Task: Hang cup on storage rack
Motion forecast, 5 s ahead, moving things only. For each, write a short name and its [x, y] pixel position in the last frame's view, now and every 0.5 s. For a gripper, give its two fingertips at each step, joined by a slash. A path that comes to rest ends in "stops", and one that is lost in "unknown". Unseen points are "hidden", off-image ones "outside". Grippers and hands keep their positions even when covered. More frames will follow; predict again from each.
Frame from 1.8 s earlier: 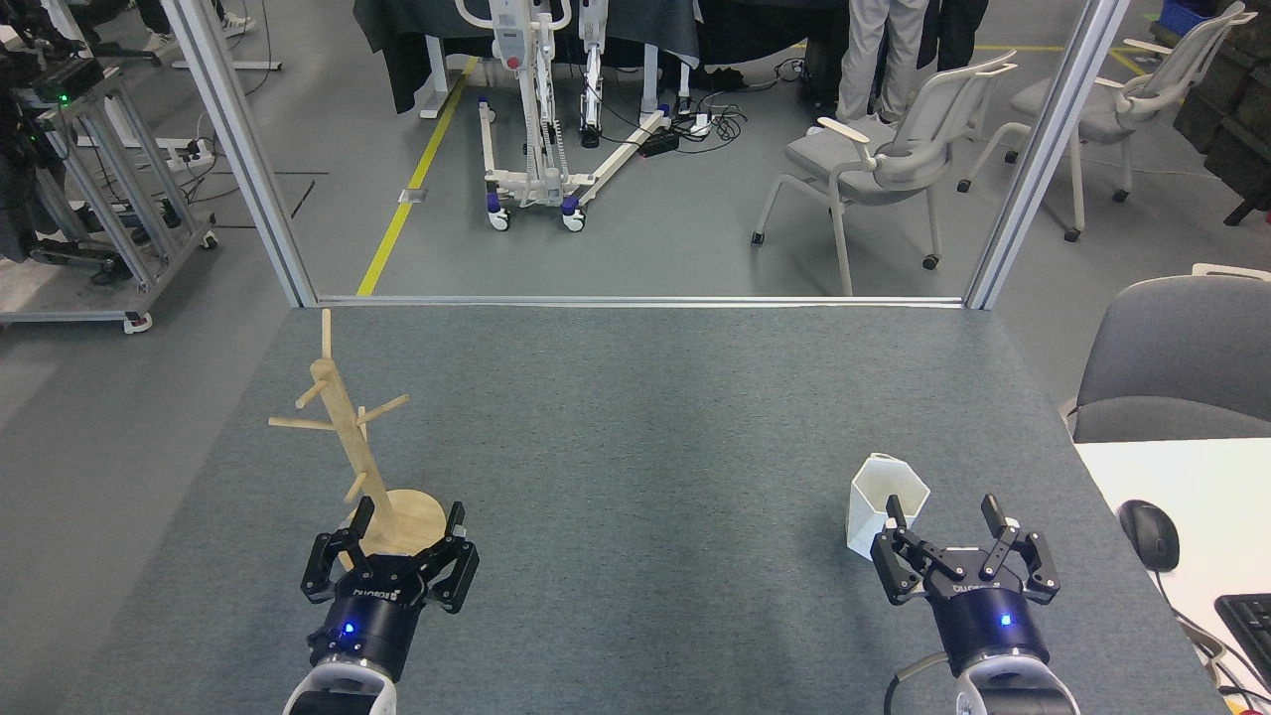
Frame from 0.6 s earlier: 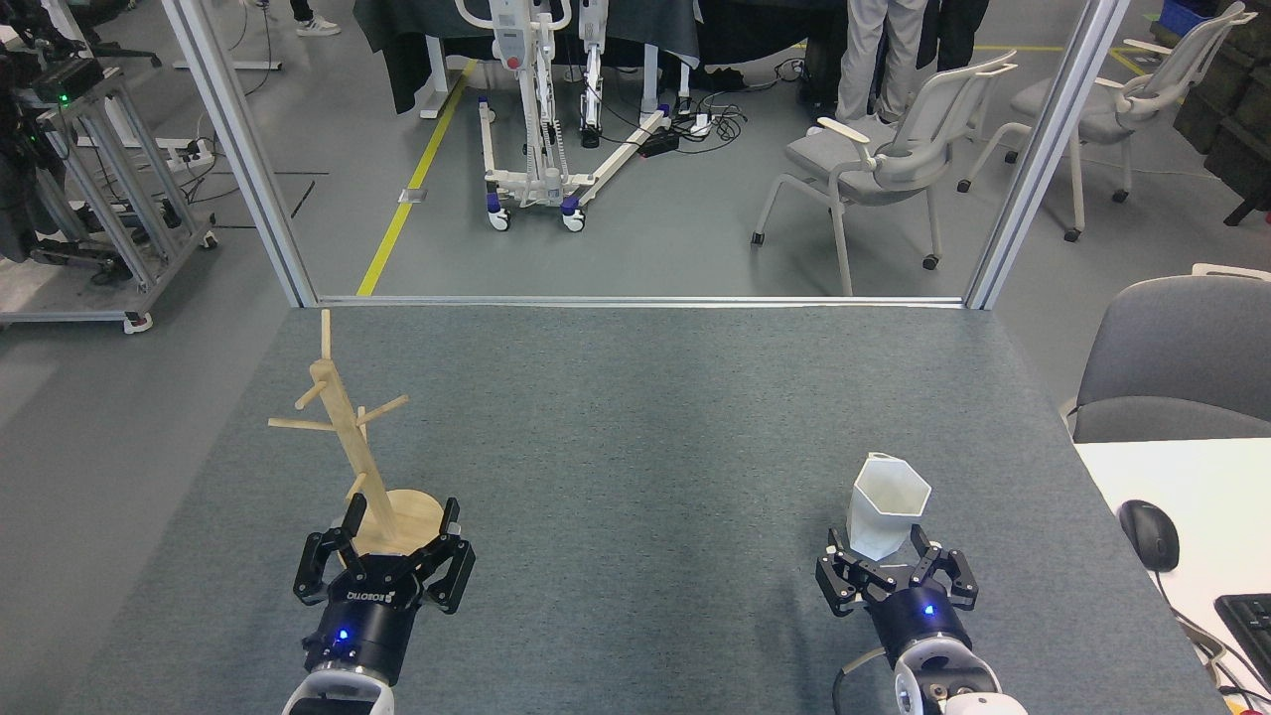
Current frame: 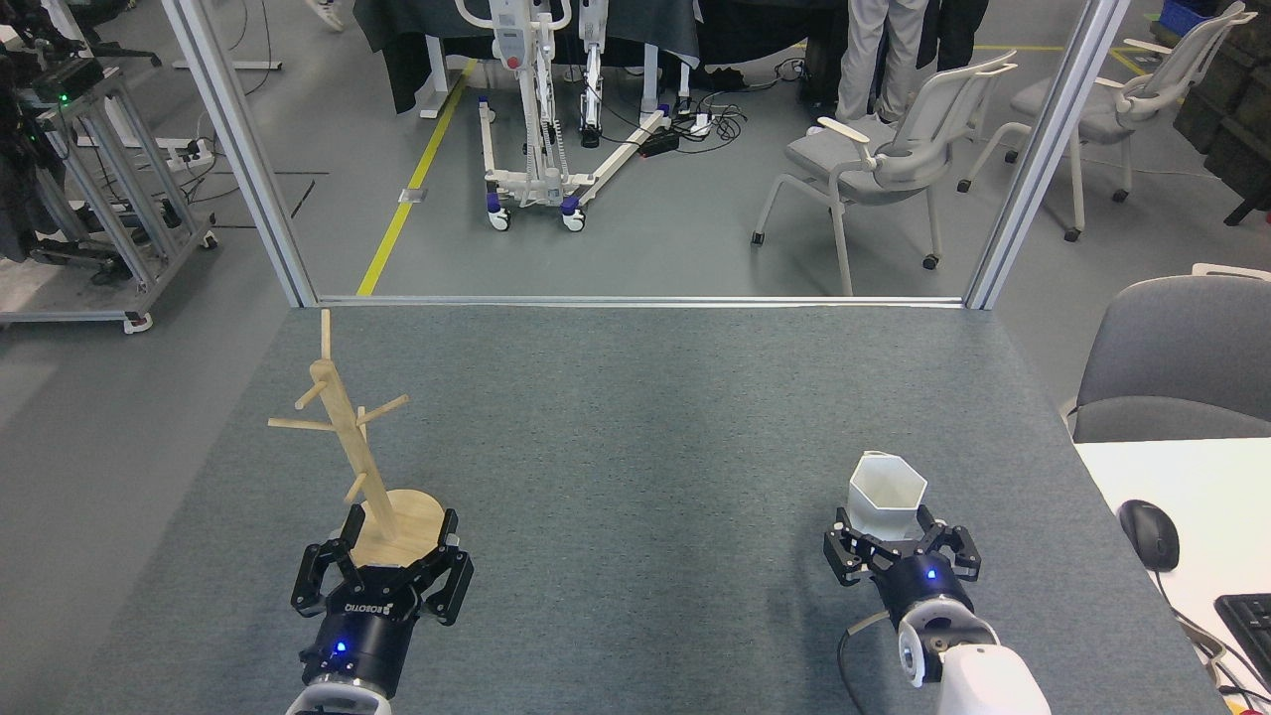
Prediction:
white hexagonal cup: [884, 503] [880, 495] [863, 461] [773, 410] [720, 322] [709, 286] [687, 300] [678, 307] [677, 308] [670, 312] [662, 316]
robot's left gripper: [363, 505]/[448, 509] [363, 505]/[448, 509] [364, 505]/[449, 509] [371, 500]/[456, 506] [454, 530]/[535, 551] [574, 517]/[655, 525] [621, 443]/[704, 453] [633, 389]/[715, 404] [629, 366]/[709, 381] [622, 349]/[701, 364] [635, 329]/[690, 343]
robot's right gripper: [920, 511]/[847, 514] [917, 484]/[848, 486] [876, 472]/[869, 472] [756, 388]/[756, 388] [702, 301]/[702, 301] [729, 260]/[728, 260] [692, 297]/[691, 297] [683, 301]/[683, 301] [683, 300]/[683, 300] [680, 303]/[680, 303] [675, 308]/[664, 309]

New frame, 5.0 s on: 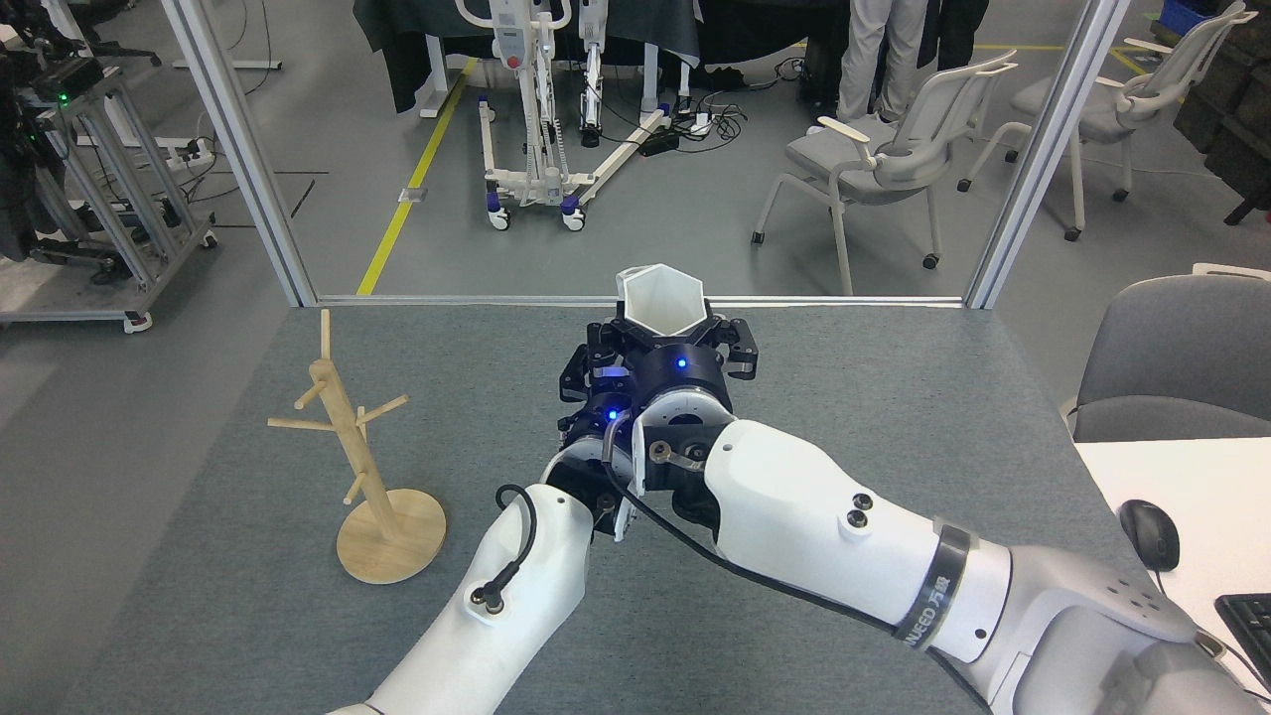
white hexagonal cup: [661, 316] [659, 316] [684, 319] [663, 326] [524, 345] [347, 344] [138, 364] [111, 422] [162, 477] [188, 478] [233, 472]
robot's left gripper: [636, 329]/[690, 342] [662, 332]/[672, 335] [693, 336]/[700, 339] [676, 323]/[684, 327] [534, 336]/[544, 340] [370, 322]/[381, 324] [159, 323]/[176, 323] [96, 404]/[116, 405] [175, 469]/[192, 473] [200, 485]/[219, 494] [244, 469]/[262, 479]
robot's right gripper: [678, 308]/[661, 309] [707, 315]/[618, 316] [739, 246]/[645, 235] [939, 366]/[862, 356] [979, 493]/[897, 487] [977, 481]/[895, 474] [964, 488]/[882, 481] [964, 491]/[882, 484] [962, 496]/[880, 489] stops

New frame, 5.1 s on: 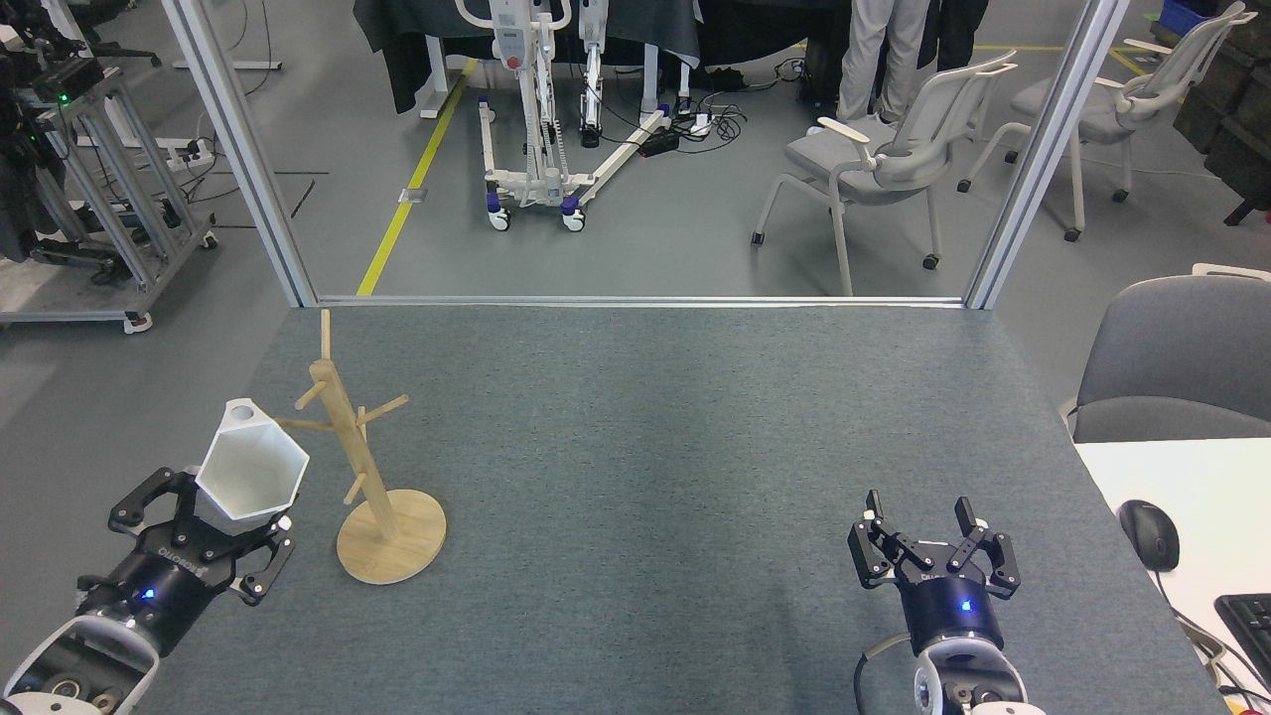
white hexagonal cup: [250, 467] [277, 467] [284, 464] [244, 453] [225, 455] [248, 460] [276, 456] [293, 452] [294, 460] [288, 465] [284, 466]
robot's left gripper: [262, 463]/[279, 474] [276, 457]/[295, 470] [300, 466]/[318, 479] [253, 449]/[273, 460] [226, 451]/[247, 460] [261, 460]/[280, 470] [283, 451]/[303, 463] [271, 444]/[343, 487] [265, 442]/[341, 484] [271, 485]/[344, 522] [361, 564]/[425, 612]

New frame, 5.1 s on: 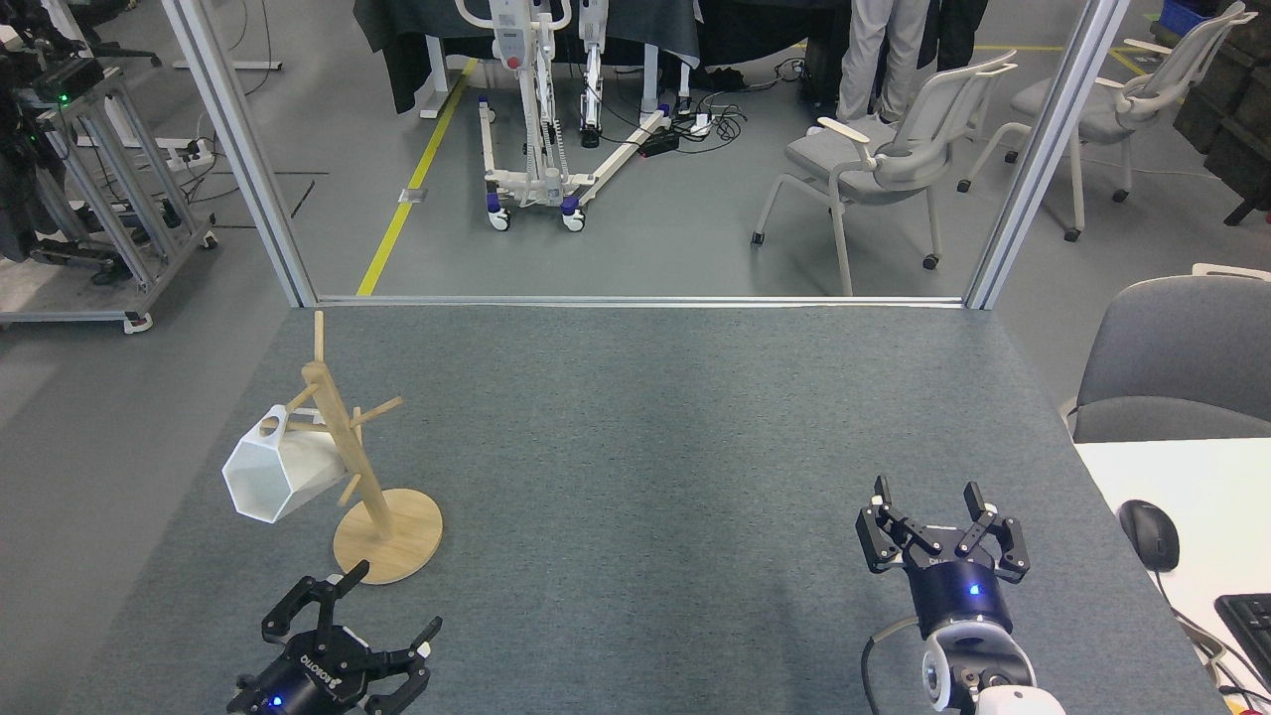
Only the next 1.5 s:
robot's left gripper: [376, 565]/[440, 617] [336, 417]/[418, 439] [418, 409]/[501, 426] [498, 437]/[582, 454]
robot's right gripper: [971, 488]/[888, 483] [985, 451]/[898, 444] [991, 456]/[907, 445] [1003, 459]/[920, 445]

